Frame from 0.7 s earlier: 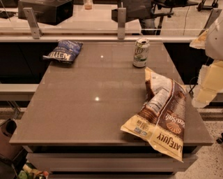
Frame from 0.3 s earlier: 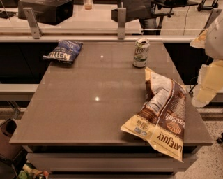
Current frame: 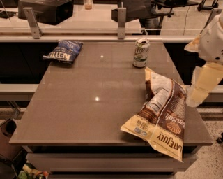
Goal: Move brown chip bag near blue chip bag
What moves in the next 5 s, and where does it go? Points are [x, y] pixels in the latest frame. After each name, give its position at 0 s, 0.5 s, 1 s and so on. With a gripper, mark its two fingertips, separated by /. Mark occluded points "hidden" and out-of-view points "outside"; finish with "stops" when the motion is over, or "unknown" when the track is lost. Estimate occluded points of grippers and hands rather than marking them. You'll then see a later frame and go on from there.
brown chip bag: [161, 114] [161, 114] [160, 115] [157, 117] [149, 118] [139, 117] [136, 116] [136, 114] [137, 113] [140, 100] [146, 85]
robot gripper: [190, 105]/[185, 49] [180, 115]/[174, 66] [172, 125]/[165, 77] [159, 131]/[154, 83] [137, 132]/[134, 87] [125, 126]/[124, 90] [121, 123]/[121, 93] [121, 121]/[121, 93] [122, 120]/[121, 92] [126, 105]/[127, 80] [132, 88]/[131, 67]

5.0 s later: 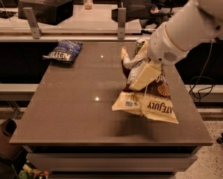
brown chip bag: [146, 85] [144, 68] [143, 51] [138, 39] [129, 29] [118, 23] [108, 23] [100, 24] [98, 29] [97, 33] [95, 34]
robot gripper: [132, 88]/[131, 67] [128, 62]/[127, 48] [123, 36]/[123, 29] [118, 24]/[118, 19] [110, 14]/[111, 9] [101, 8]/[102, 4] [92, 8]/[92, 4] [85, 10]/[85, 6] [85, 16]/[85, 12] [84, 21]/[84, 17] [83, 23]/[83, 19]

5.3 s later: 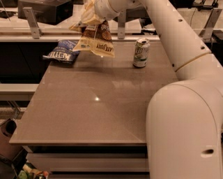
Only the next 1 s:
brown chip bag: [94, 35] [93, 44] [88, 52]
robot gripper: [82, 23]/[82, 19] [84, 30]/[83, 16] [89, 42]/[86, 7]

